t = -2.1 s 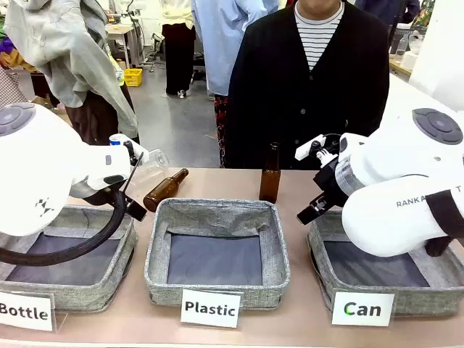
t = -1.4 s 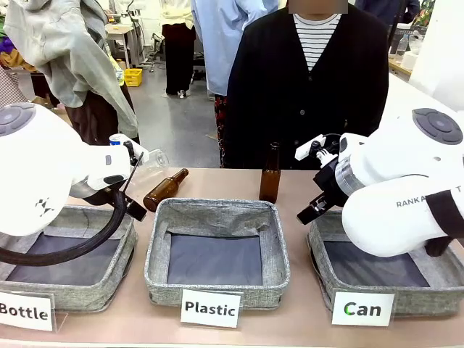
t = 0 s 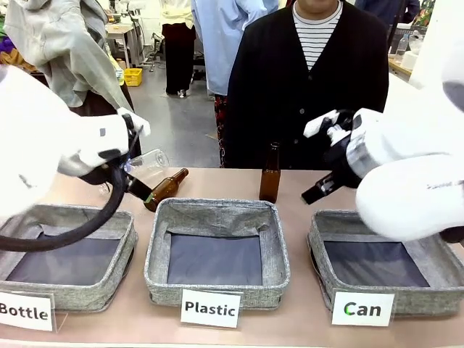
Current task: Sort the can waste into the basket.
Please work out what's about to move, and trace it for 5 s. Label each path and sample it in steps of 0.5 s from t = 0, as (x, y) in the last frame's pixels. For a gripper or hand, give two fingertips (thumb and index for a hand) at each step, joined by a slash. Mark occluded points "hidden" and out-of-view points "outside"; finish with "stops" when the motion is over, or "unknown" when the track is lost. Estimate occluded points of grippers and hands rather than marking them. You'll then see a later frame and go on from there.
small plastic bottle with blue cap: hidden (372, 191) (372, 191) (372, 191) (373, 191) (374, 191) (362, 177) (322, 133) (288, 101) (266, 98) (220, 147)
hand on the left: outside outside outside outside outside outside outside (269, 114)/(268, 128) (286, 88)/(282, 108) (272, 88)/(263, 101) (236, 144)/(210, 151)
hand on the right: outside outside (329, 163)/(336, 170) (334, 170)/(343, 177) (341, 182)/(356, 189) (348, 194)/(368, 202) (343, 175)/(354, 181) (311, 121)/(318, 125) (285, 80)/(289, 87) (297, 102)/(301, 108) outside
robot's left gripper: (147, 199)/(120, 182) (100, 151)/(70, 142) outside outside outside outside stops
robot's right gripper: (329, 184)/(302, 200) (365, 156)/(335, 158) (435, 169)/(436, 153) (432, 216)/(439, 199) (433, 220)/(439, 201) (435, 220)/(442, 201) outside outside/(438, 160) outside outside outside

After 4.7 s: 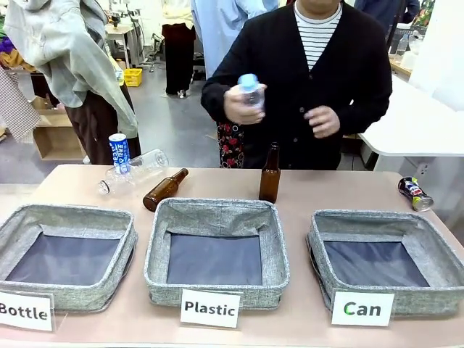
small plastic bottle with blue cap: (252, 96) (199, 182) (180, 232) (181, 253) stops
hand on the left: (265, 86)/(249, 97) (217, 183)/(184, 187) (195, 220)/(156, 221) (196, 193)/(165, 195) (235, 120)/(229, 126) (264, 122)/(265, 132) outside outside outside (264, 160)/(257, 168) (273, 152)/(265, 168)
robot's right gripper: outside outside outside/(431, 174) (462, 173)/(424, 169) (454, 146)/(421, 152) (442, 140)/(412, 148) (432, 162)/(404, 163) (427, 167)/(401, 166) (430, 170)/(404, 170) (436, 177)/(409, 176) (422, 179)/(398, 176)

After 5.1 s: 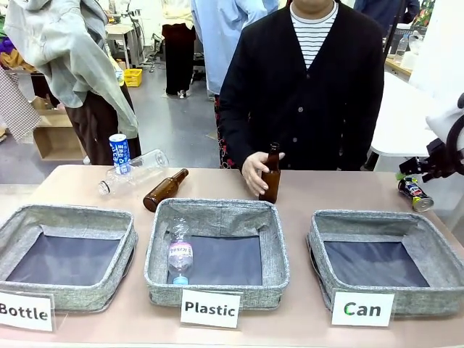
brown glass bottle: (270, 177) (270, 177) (270, 177) (257, 170) (192, 138) (126, 165) (96, 223) (89, 242) (77, 252) (67, 252) (79, 252)
dented black can: (415, 194) (415, 194) (415, 194) (417, 194) (418, 194) (426, 192) (458, 166) (449, 172) (428, 185) (400, 202) (389, 216)
hand on the left: (283, 154)/(268, 170) (280, 173)/(274, 184) (280, 176)/(274, 185) (268, 176)/(258, 179) (206, 150)/(184, 144) (144, 177)/(112, 166) (119, 221)/(83, 217) (110, 226)/(79, 222) (119, 207)/(99, 204) (179, 158)/(170, 160) (246, 141)/(246, 146)
robot's right gripper: (421, 182)/(396, 178) (423, 190)/(397, 186) (413, 199)/(402, 197) (410, 197)/(407, 196) (414, 196)/(404, 195) (418, 196)/(408, 194) (453, 180)/(443, 178) outside (417, 192)/(421, 203) (390, 205)/(396, 218) (388, 206)/(403, 233)

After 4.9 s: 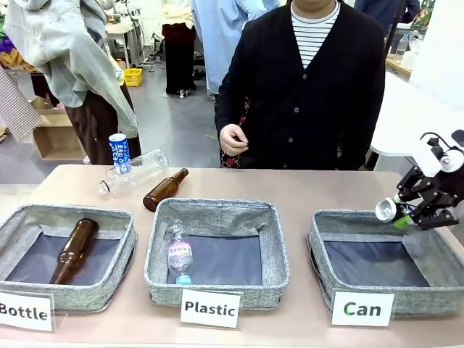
brown glass bottle: (75, 252) (98, 253) (96, 254) (92, 254) stops
brown glass bottle: (165, 191) (165, 191) (165, 191) (165, 191) (165, 191) (165, 191) (165, 191) (165, 191) (165, 191) (173, 166) (201, 142)
dented black can: (396, 208) (360, 246) stops
hand on the left: (246, 141)/(246, 146) outside outside outside (241, 170)/(233, 175) (238, 149)/(233, 154) (209, 151)/(193, 154) (183, 176)/(157, 178) (173, 196)/(143, 196) (185, 172)/(154, 170) (217, 149)/(183, 149)
robot's left gripper: outside outside outside/(2, 215) outside outside outside outside (32, 124)/(27, 140) (59, 132)/(56, 147) outside outside
robot's right gripper: (388, 202)/(404, 232) (395, 207)/(410, 233) (412, 197)/(440, 213) (415, 173)/(441, 151) (402, 169)/(419, 143) (407, 171)/(426, 146) stops

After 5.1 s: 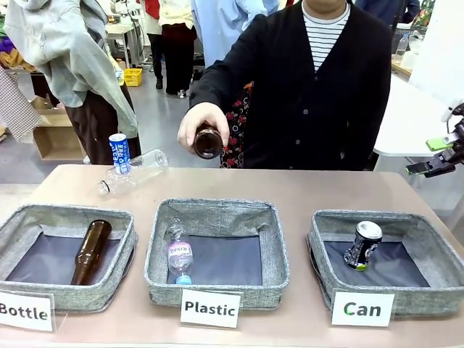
brown glass bottle: (90, 254) (90, 254) (90, 254) (80, 253) (68, 252) (59, 252) (63, 252) stops
brown glass bottle: (207, 138) (154, 182) (101, 226) (89, 241) (87, 249) (85, 256) stops
hand on the left: (225, 145)/(190, 145) (173, 188)/(136, 187) (122, 231)/(81, 228) (133, 205)/(100, 203) (159, 160)/(138, 161) (204, 109)/(194, 114) (247, 133)/(246, 139) outside outside (233, 159)/(230, 164) (226, 131)/(223, 136)
robot's left gripper: outside (27, 149)/(29, 152) outside outside outside (37, 147)/(43, 147) (77, 156)/(77, 155) (81, 154)/(81, 152) (74, 154)/(79, 142) (81, 156)/(81, 139) (97, 152)/(96, 138)

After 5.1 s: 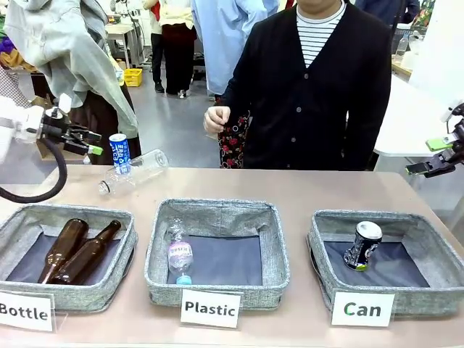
large clear plastic bottle: (135, 172) (135, 172) (135, 172) (135, 172) (135, 172) (148, 146) (196, 168) (212, 195) (206, 225) (200, 250) (199, 252)
hand on the left: (224, 122)/(221, 127) (198, 126)/(185, 128) (156, 157)/(120, 152) (144, 180)/(109, 170) (144, 179)/(109, 170) (165, 147)/(127, 131) (222, 165)/(171, 167) (244, 181)/(189, 190) (242, 195)/(190, 206) (244, 190)/(201, 201) (254, 128)/(245, 132)
robot's left gripper: (100, 152)/(100, 138) (106, 155)/(110, 142) (108, 157)/(114, 144) outside/(0, 152) outside outside outside (21, 147)/(41, 135) (66, 158)/(80, 146) (96, 157)/(103, 147) (114, 159)/(118, 149)

